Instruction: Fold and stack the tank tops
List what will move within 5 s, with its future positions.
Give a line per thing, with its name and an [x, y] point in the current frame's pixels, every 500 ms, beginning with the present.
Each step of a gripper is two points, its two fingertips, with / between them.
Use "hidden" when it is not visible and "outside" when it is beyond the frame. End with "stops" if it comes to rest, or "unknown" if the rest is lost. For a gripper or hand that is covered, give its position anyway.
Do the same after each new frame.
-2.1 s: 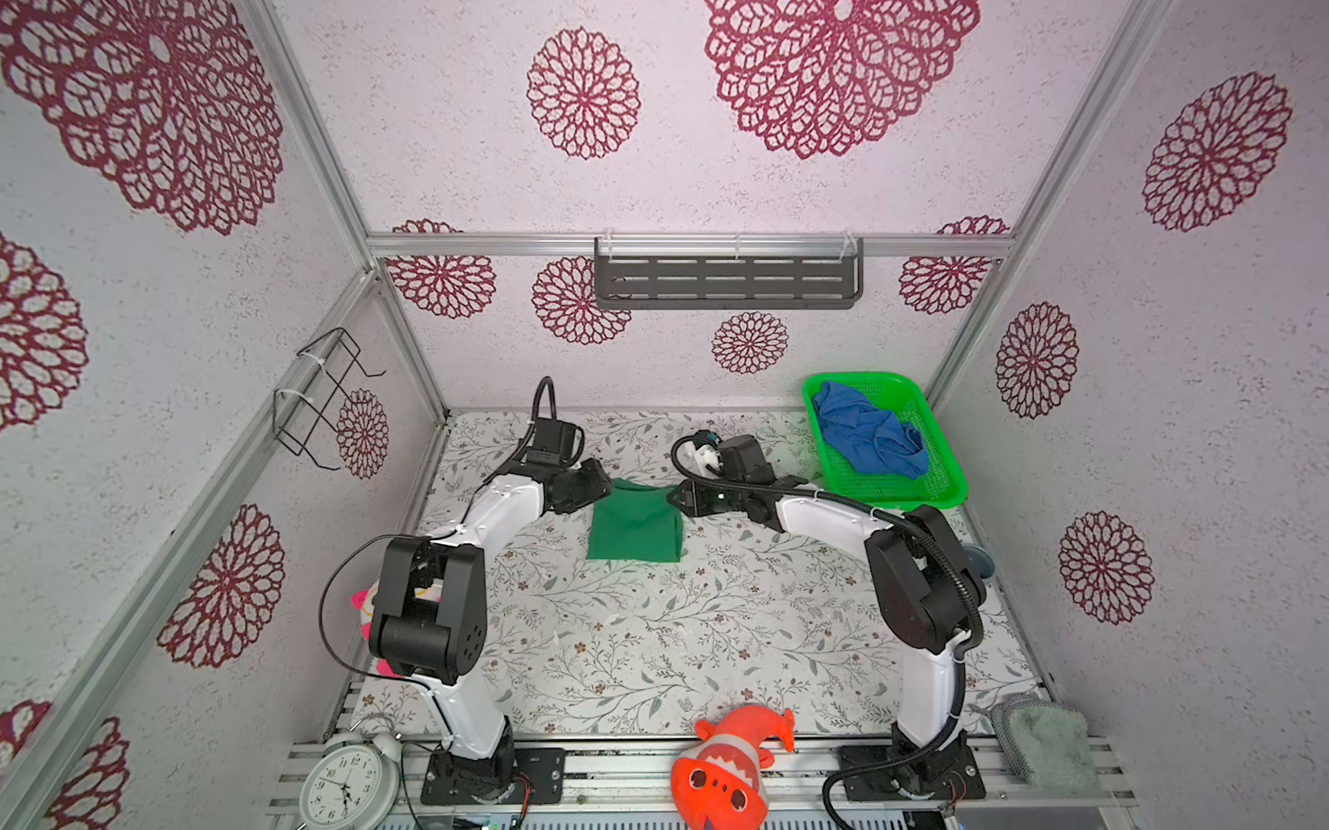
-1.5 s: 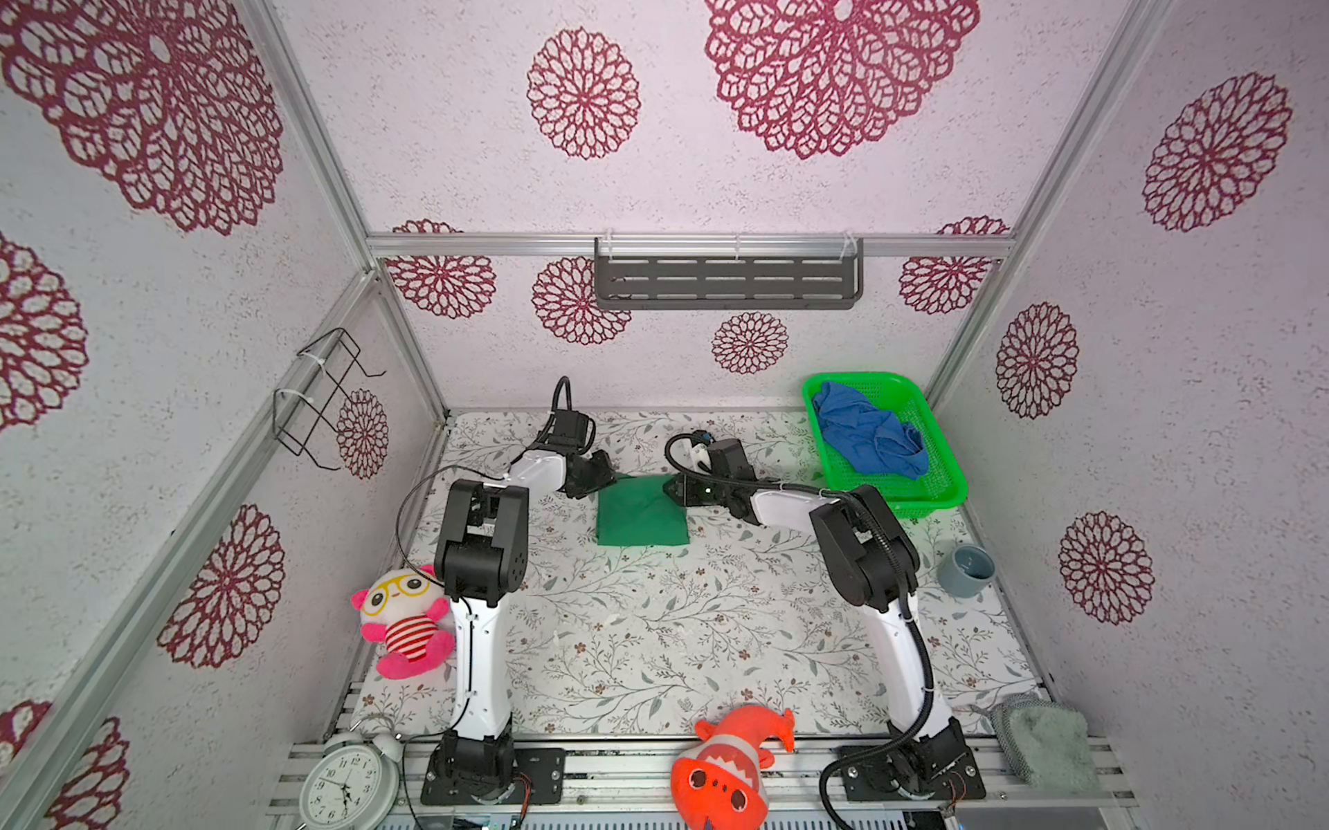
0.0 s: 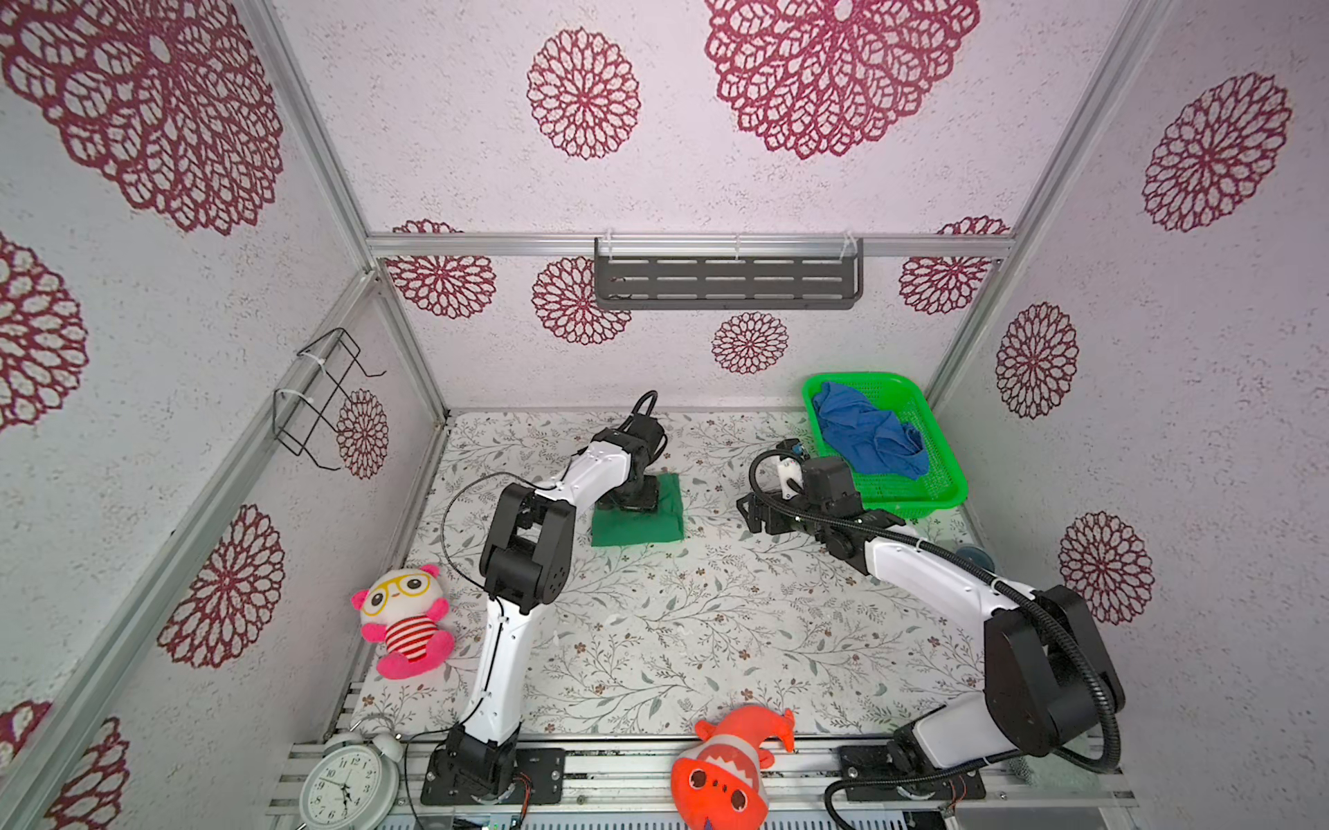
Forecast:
green tank top: [638, 510] [592, 501] [544, 490] [515, 483] stops
blue tank top: [868, 432] [868, 432] [868, 432] [868, 432] [868, 432] [868, 432] [868, 432] [868, 432] [866, 432] [862, 430] [853, 409]
robot's left gripper: [612, 505]/[644, 508] [562, 490]/[593, 496] [487, 479]/[521, 484] [498, 466]/[539, 469] [516, 474]/[535, 471] [552, 507]/[560, 504] [537, 467]/[573, 458] [556, 508]/[598, 498] [568, 548]/[612, 535] [554, 543]/[599, 529] [548, 492]/[594, 482]
robot's right gripper: [739, 504]/[778, 498] [747, 500]/[786, 495] [767, 507]/[808, 503] [774, 508]/[817, 504] [776, 510]/[814, 507] [773, 518]/[810, 516] [791, 494]/[832, 495] [891, 443]/[930, 459] [885, 435]/[912, 452] [899, 436]/[900, 437] [895, 342]/[896, 342]

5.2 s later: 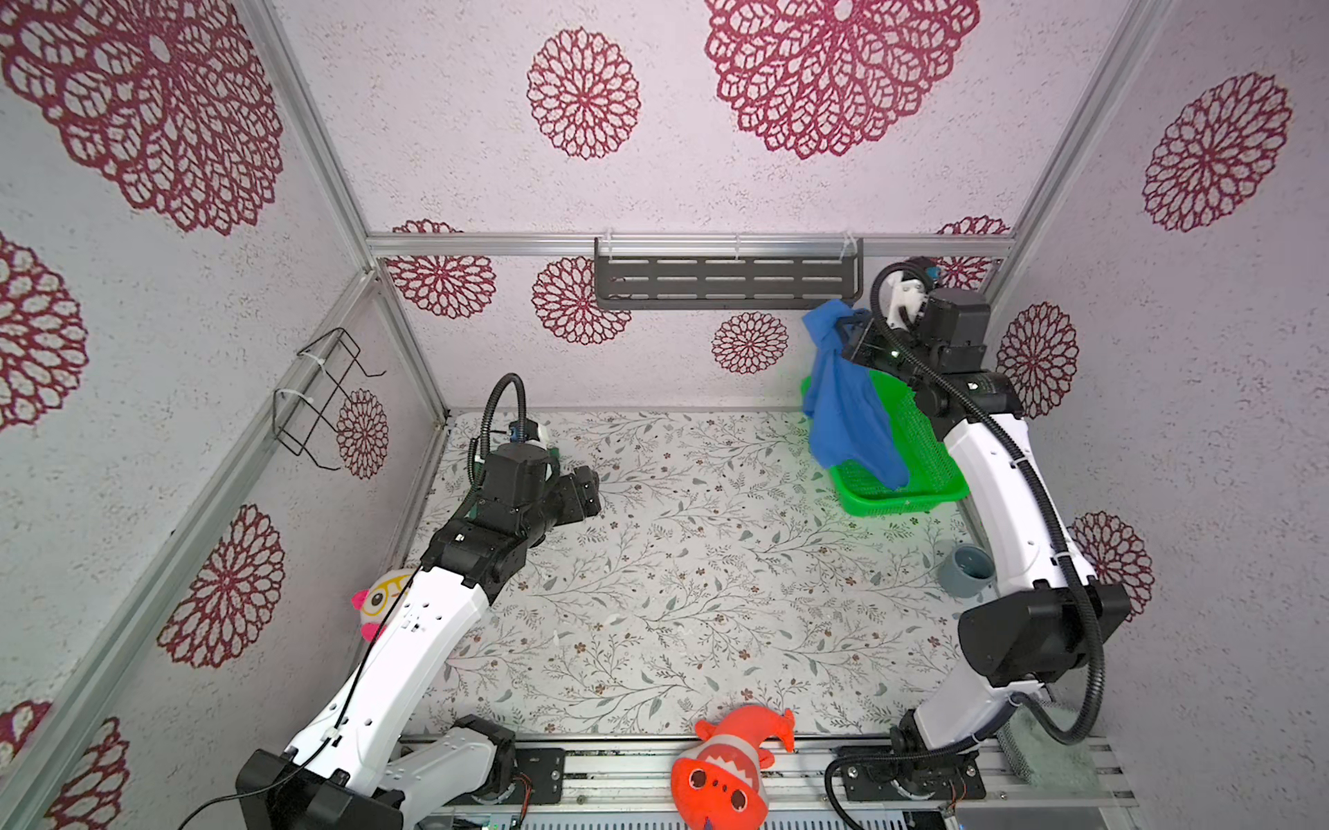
blue tank top: [849, 400] [796, 458] [743, 515] [752, 537] [754, 531] [745, 531] [697, 530] [664, 531] stops
robot's left gripper: [550, 487]/[595, 477] [549, 491]/[592, 481] [554, 523]/[595, 511] [600, 524]/[636, 516] [682, 503]/[712, 501] [705, 515]/[706, 515] [599, 492]/[599, 492] [612, 537]/[635, 532] [593, 604]/[616, 593] [605, 601]/[617, 585] [620, 595]/[626, 588]
robot's right gripper: [837, 322]/[838, 322] [773, 329]/[774, 329] [785, 409]/[791, 410] [779, 472]/[806, 476] [770, 574]/[796, 581] [736, 588]/[756, 593] [715, 528]/[715, 528] [761, 510]/[779, 514] [769, 553]/[792, 559] [772, 568]/[796, 574] [756, 587]/[778, 594]

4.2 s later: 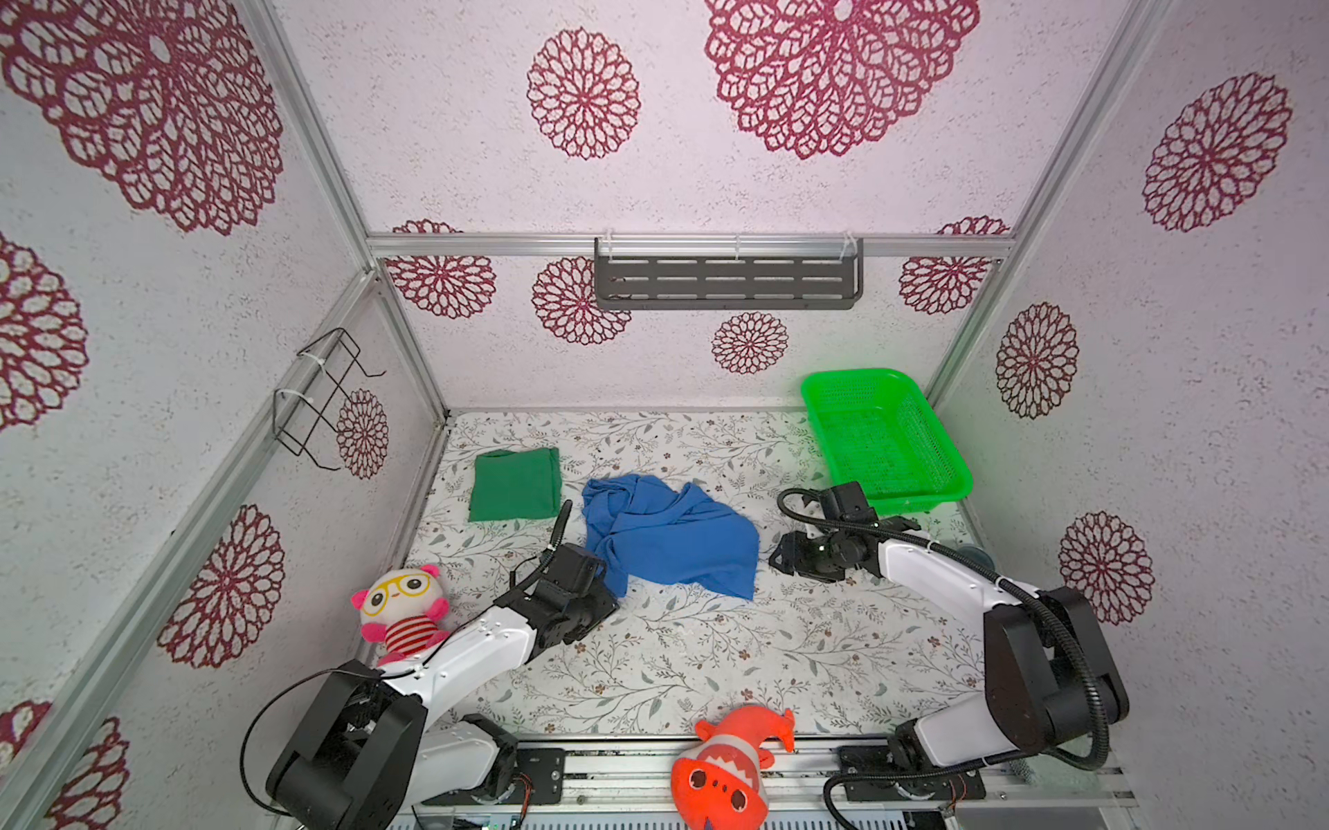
blue tank top: [669, 535] [669, 535] [669, 535] [669, 535] [659, 519] [652, 488] [669, 487] [657, 442] [650, 504] [657, 550] [663, 564]
robot's left gripper: [597, 612]/[615, 597] [611, 604]/[622, 589] [622, 592]/[624, 590] [614, 590]/[615, 589] [566, 522]/[566, 522] [501, 403]/[501, 403] [524, 376]/[525, 376] [526, 362]/[527, 361] [466, 404]/[467, 404] [518, 417]/[519, 417] [567, 447]/[568, 447]
robot's right gripper: [770, 562]/[794, 568] [773, 569]/[796, 574] [744, 590]/[764, 595] [739, 589]/[747, 591] [747, 512]/[748, 512] [803, 414]/[804, 414] [822, 382]/[823, 382] [810, 386]/[811, 386] [847, 436]/[848, 436] [796, 426]/[797, 426] [767, 451]/[768, 451]

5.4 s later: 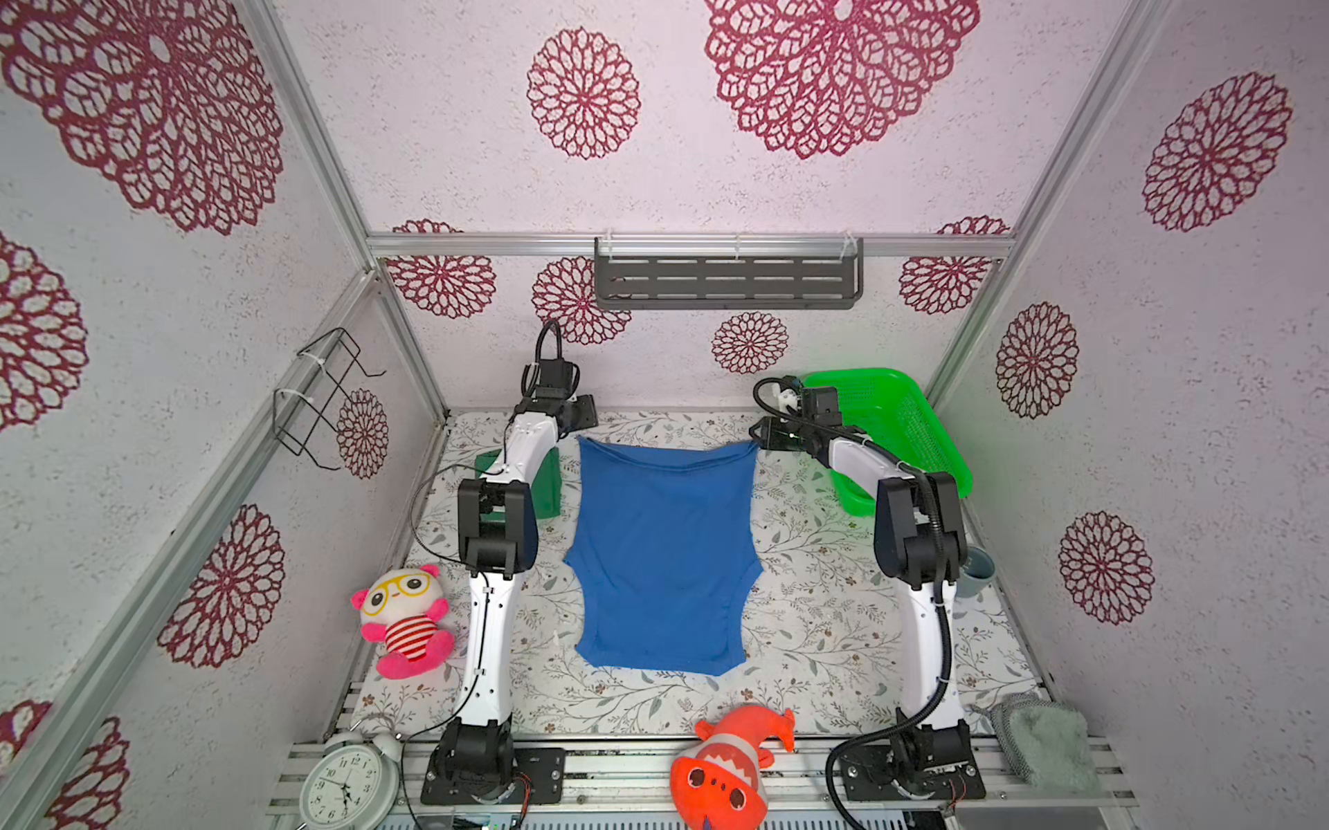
robot's left gripper: [568, 415]/[592, 410] [554, 421]/[578, 414] [590, 464]/[610, 458] [623, 449]/[642, 444] [656, 456]/[680, 449] [626, 433]/[665, 430] [602, 565]/[628, 556] [611, 514]/[635, 508] [630, 481]/[665, 482] [607, 561]/[642, 555] [580, 640]/[613, 630]
robot's right gripper: [751, 428]/[765, 429] [749, 451]/[769, 451] [734, 533]/[748, 531] [733, 557]/[747, 556] [698, 611]/[721, 607] [746, 518]/[767, 517] [742, 521]/[756, 519] [790, 576]/[804, 578] [809, 585]/[829, 589] [737, 546]/[750, 547] [737, 568]/[751, 568]

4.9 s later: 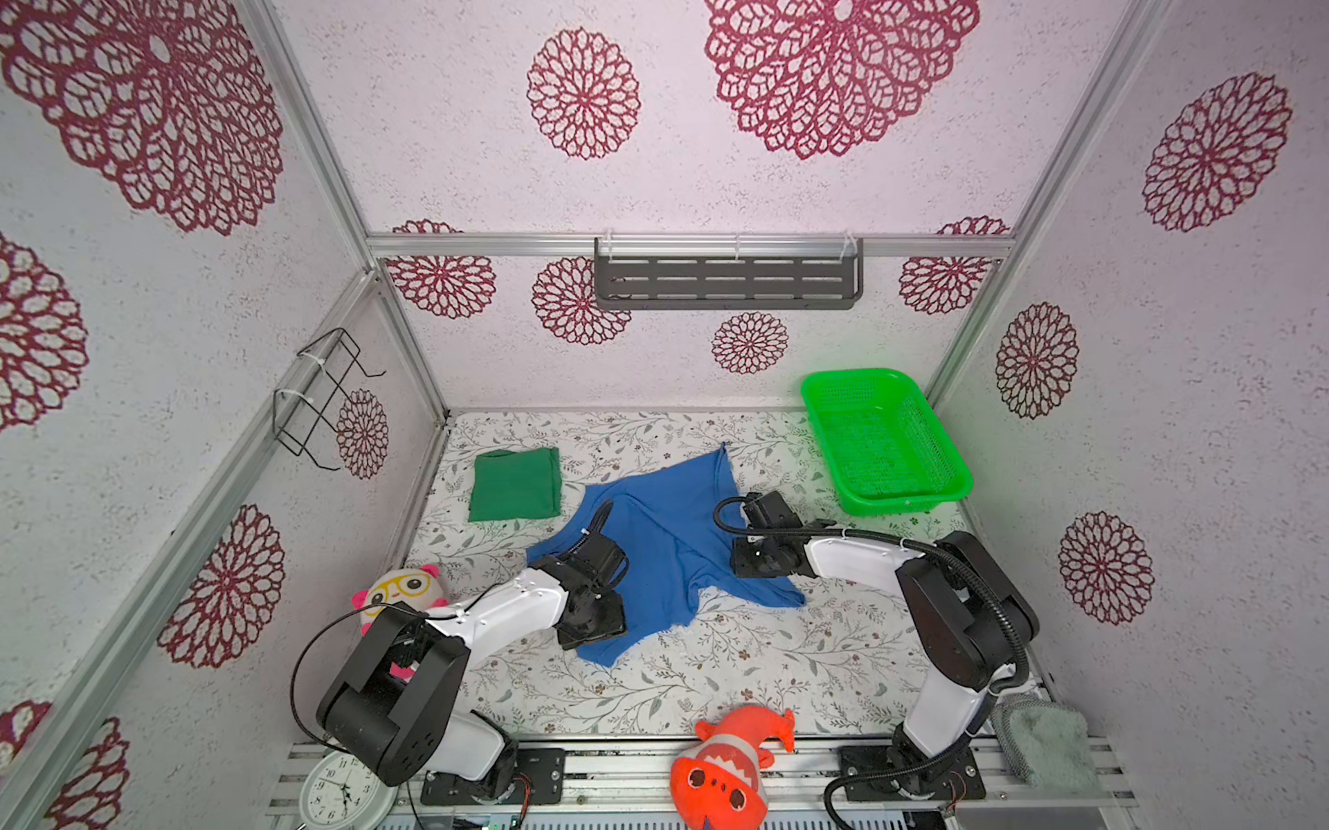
blue tank top: [656, 552] [671, 575] [671, 575] [671, 575] [671, 575] [675, 577] [677, 579] [677, 579] [683, 576] [694, 571] [700, 569]
robot's left gripper: [586, 638]/[619, 629] [532, 635]/[566, 625] [540, 595]/[574, 582] [544, 622]/[570, 604] [538, 612]/[559, 592] [529, 611]/[551, 592] [525, 607]/[548, 589] [527, 580]/[553, 564] [573, 530]/[599, 519] [611, 513]/[634, 504] [639, 487]/[660, 479]
robot's right gripper: [732, 563]/[746, 563] [780, 620]/[799, 624] [754, 554]/[792, 552] [741, 552]/[782, 546] [767, 552]/[809, 549] [797, 559]/[842, 561] [825, 556]/[873, 562] [765, 536]/[789, 538] [738, 499]/[749, 500] [785, 483]/[796, 486] [788, 477]/[813, 479]

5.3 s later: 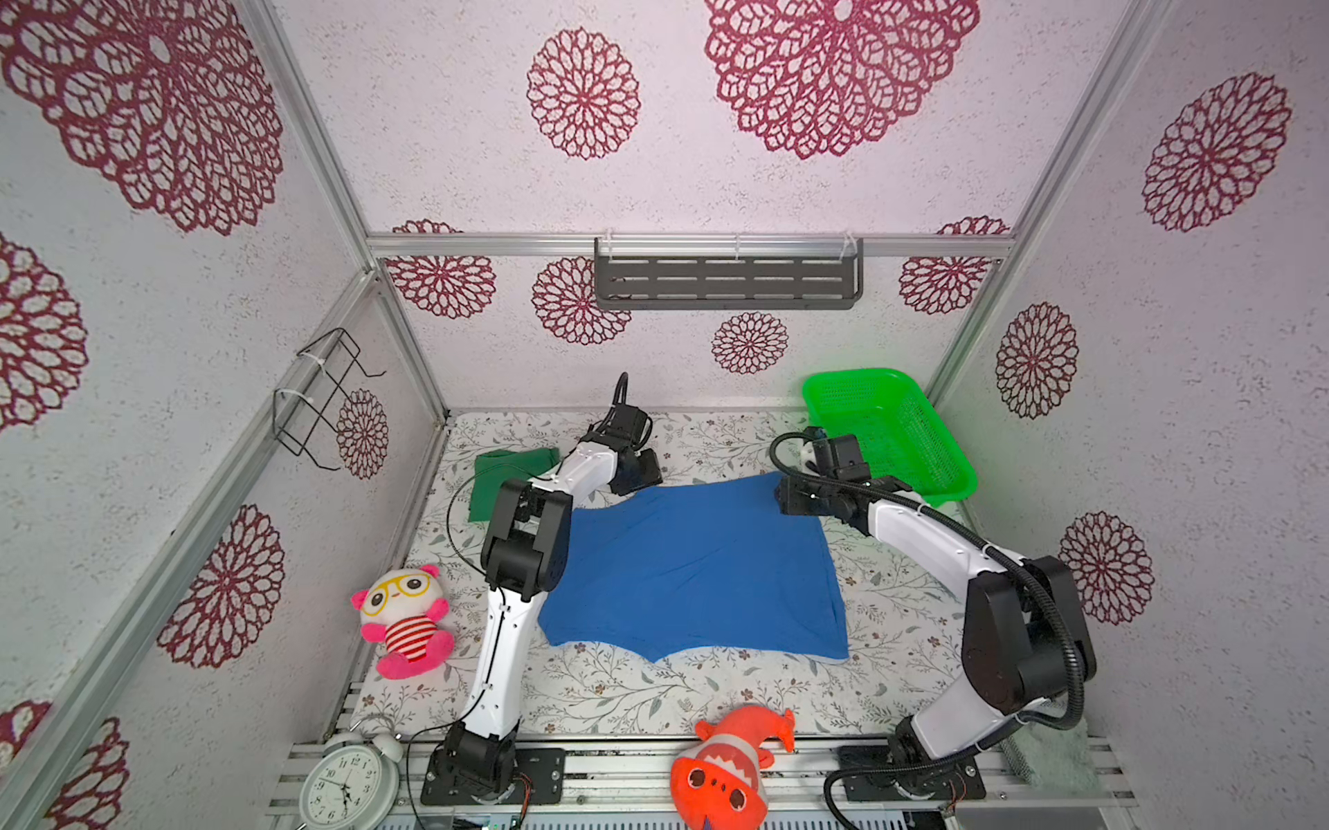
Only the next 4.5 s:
blue tank top: [700, 569] [700, 569] [700, 566] [706, 539] stops
robot's left gripper: [637, 483]/[658, 477] [580, 515]/[604, 508] [579, 531]/[598, 521] [590, 499]/[607, 490] [575, 488]/[604, 478] [618, 557]/[645, 544] [650, 625]/[672, 612] [648, 622]/[669, 611] [657, 614]/[673, 607] [663, 613]/[668, 610]
robot's right gripper: [774, 495]/[800, 495] [768, 518]/[790, 519] [783, 501]/[804, 503] [788, 475]/[807, 479] [787, 477]/[819, 481] [827, 556]/[863, 562] [836, 593]/[872, 601] [837, 594]/[874, 602] [835, 602]/[870, 610] [830, 610]/[854, 617]

